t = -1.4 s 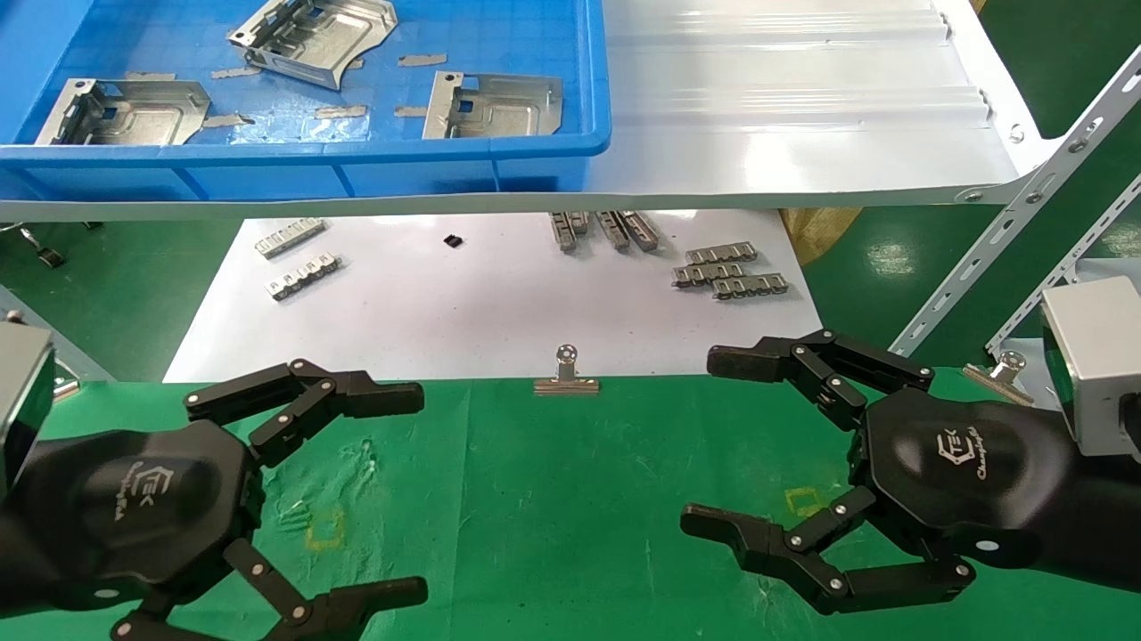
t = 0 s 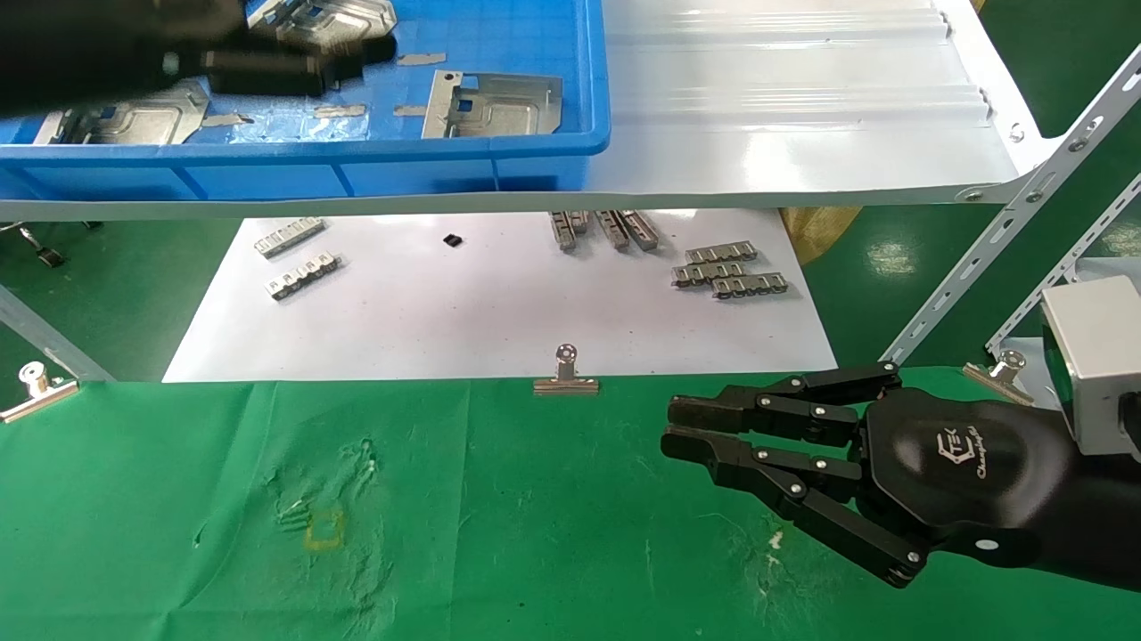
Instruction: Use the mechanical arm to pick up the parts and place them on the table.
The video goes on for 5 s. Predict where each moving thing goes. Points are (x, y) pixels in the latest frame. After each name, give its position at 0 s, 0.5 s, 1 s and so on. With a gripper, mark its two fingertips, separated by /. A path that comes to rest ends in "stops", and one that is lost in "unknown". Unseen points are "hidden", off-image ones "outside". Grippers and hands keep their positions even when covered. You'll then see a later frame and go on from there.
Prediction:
stamped metal bracket: (317, 32) (317, 32) (321, 33) (324, 33) (358, 52) (439, 98) (402, 268) (340, 457) (312, 549) (325, 520) (325, 520)
left gripper: (394, 46)/(362, 66) (312, 4)/(294, 18) (310, 4)/(296, 19) (308, 5)/(298, 19) (345, 10)/(342, 28) (441, 21)/(449, 48) (421, 179)/(428, 211) (374, 373)/(374, 405) (346, 477)/(343, 506) (348, 447)/(346, 479) (364, 395)/(368, 469)
right gripper: (669, 411)/(661, 442) (669, 417)/(665, 431) (672, 406)/(664, 447) (675, 395)/(662, 462) (685, 382)/(666, 483) (702, 365)/(679, 511) stops

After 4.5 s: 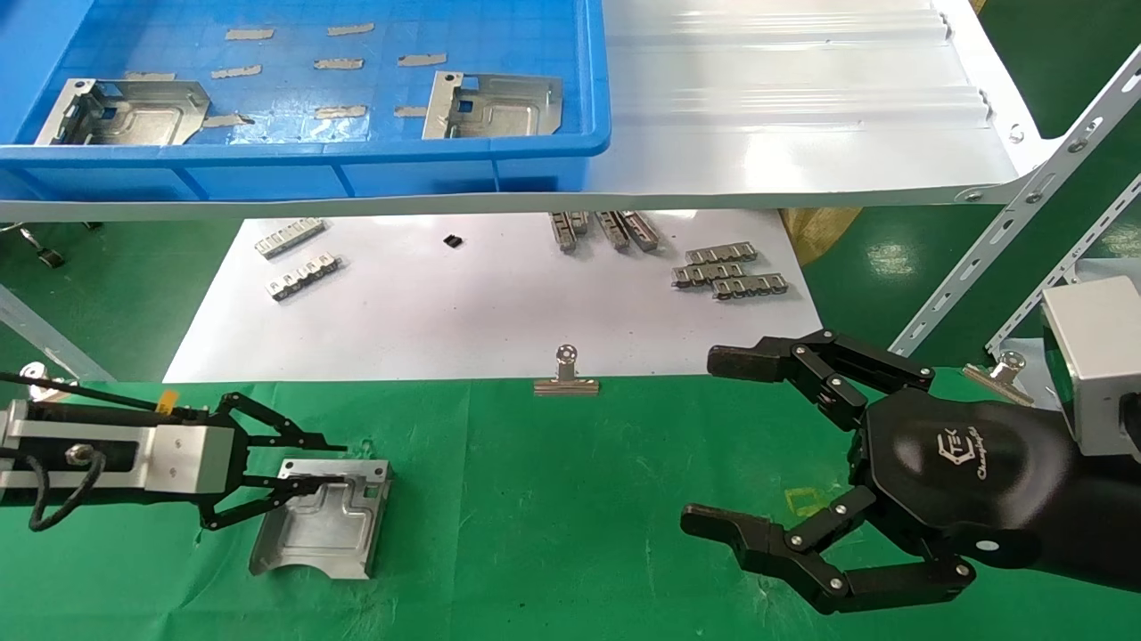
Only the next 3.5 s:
left gripper: (348, 447)/(346, 479) (364, 395)/(368, 469) (372, 372)/(381, 472) (384, 362)/(397, 481) (401, 357)/(417, 490) (415, 371)/(425, 532) (426, 403)/(428, 601) (424, 399)/(426, 597)

